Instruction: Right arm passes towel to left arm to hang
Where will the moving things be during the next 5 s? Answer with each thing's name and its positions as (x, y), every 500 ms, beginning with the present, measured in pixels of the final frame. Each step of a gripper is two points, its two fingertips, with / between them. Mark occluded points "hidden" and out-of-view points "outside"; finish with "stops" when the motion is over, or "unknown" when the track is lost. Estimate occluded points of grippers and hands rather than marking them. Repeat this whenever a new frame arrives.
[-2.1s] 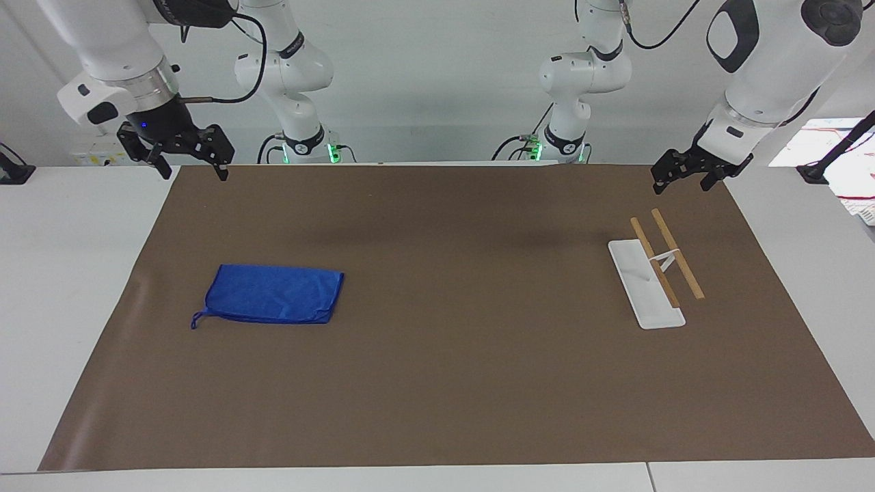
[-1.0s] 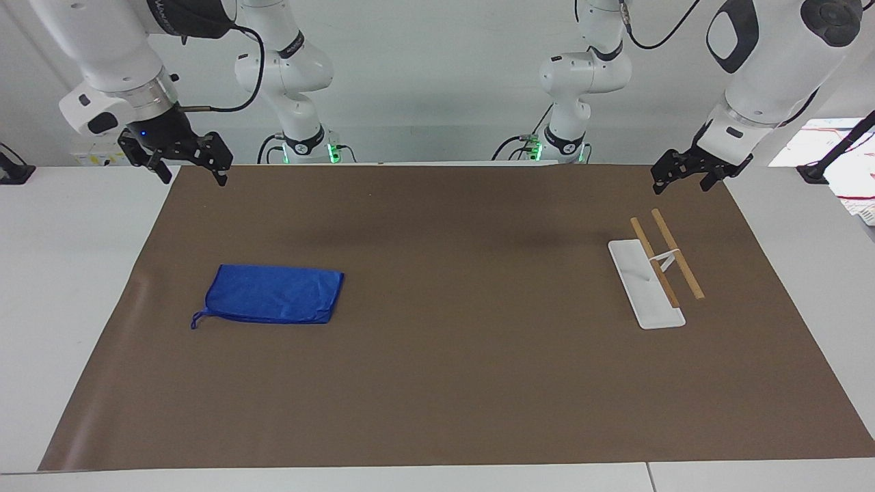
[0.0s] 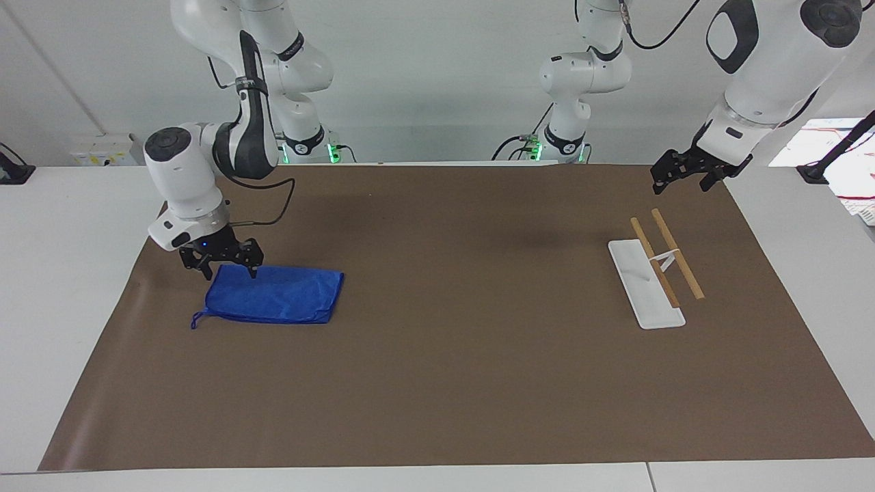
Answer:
blue towel: (273, 294) (273, 294) (272, 295) (271, 297) (284, 279) (382, 253) (475, 232) (510, 213) (519, 210) (520, 210) (543, 219)
robot's left gripper: (659, 190)/(703, 187) (659, 190)/(702, 187) (658, 190)/(702, 187) (658, 191)/(701, 187) (658, 191)/(701, 187) (646, 197)/(688, 194) (599, 218)/(624, 205) (559, 232)/(558, 202) (550, 235)/(542, 212) (549, 227)/(548, 226) (563, 228)/(562, 227)
robot's right gripper: (213, 275)/(254, 273) (229, 284)/(267, 281) (242, 289)/(267, 288) (254, 286)/(255, 286) (274, 256)/(275, 256) (373, 227)/(375, 227) (474, 206)/(475, 206) (503, 192)/(504, 192) (514, 190)/(514, 190) (514, 190)/(514, 190) (507, 194)/(514, 195)

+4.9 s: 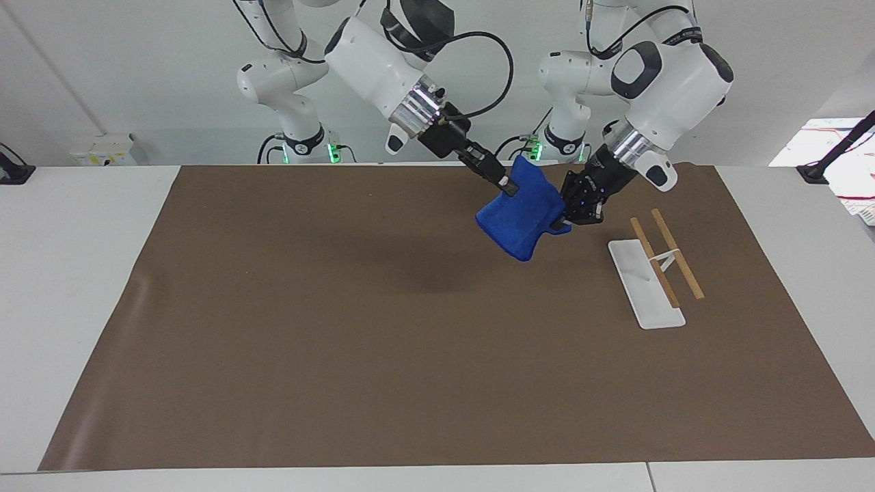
blue towel: (522, 210) (596, 242) (580, 259) (642, 253) (658, 254) (670, 257) (679, 255) (687, 252) (681, 256) (662, 269) (662, 269)
robot's left gripper: (555, 227)/(554, 226) (595, 229)/(595, 228) (632, 234)/(632, 233) (677, 234)/(677, 234) (685, 238)/(686, 238) (716, 237)/(717, 237) (738, 236)/(739, 236) (751, 232)/(752, 232) (752, 232)/(756, 230) (742, 233)/(767, 217) (676, 228)/(710, 217)
robot's right gripper: (513, 191)/(515, 192) (451, 229)/(477, 225) (340, 261)/(377, 254) (246, 235)/(291, 234) (180, 171)/(233, 174) (179, 174)/(231, 177) (185, 173)/(237, 175) (197, 173)/(249, 174) stops

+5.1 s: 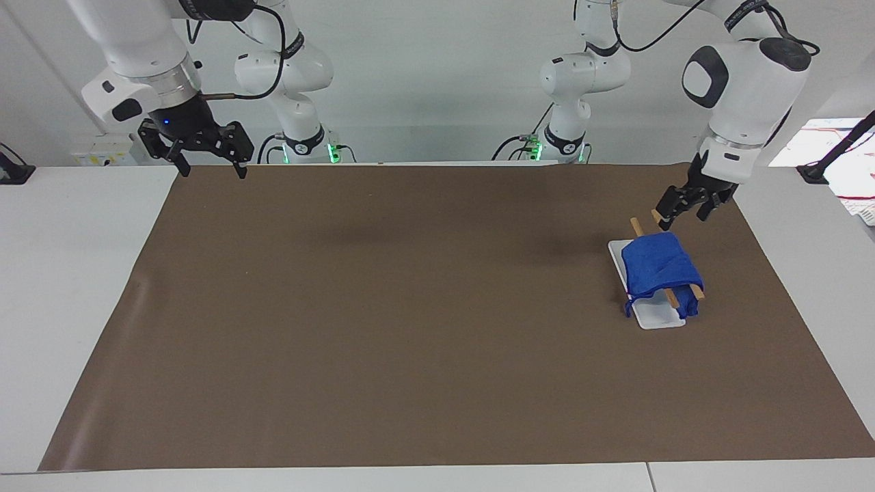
robot's left gripper: (665, 226)/(701, 217) (639, 204)/(680, 198) (634, 201)/(676, 196) (632, 201)/(674, 196) (633, 199)/(675, 195) (633, 198)/(676, 196) (637, 200)/(681, 199) stops

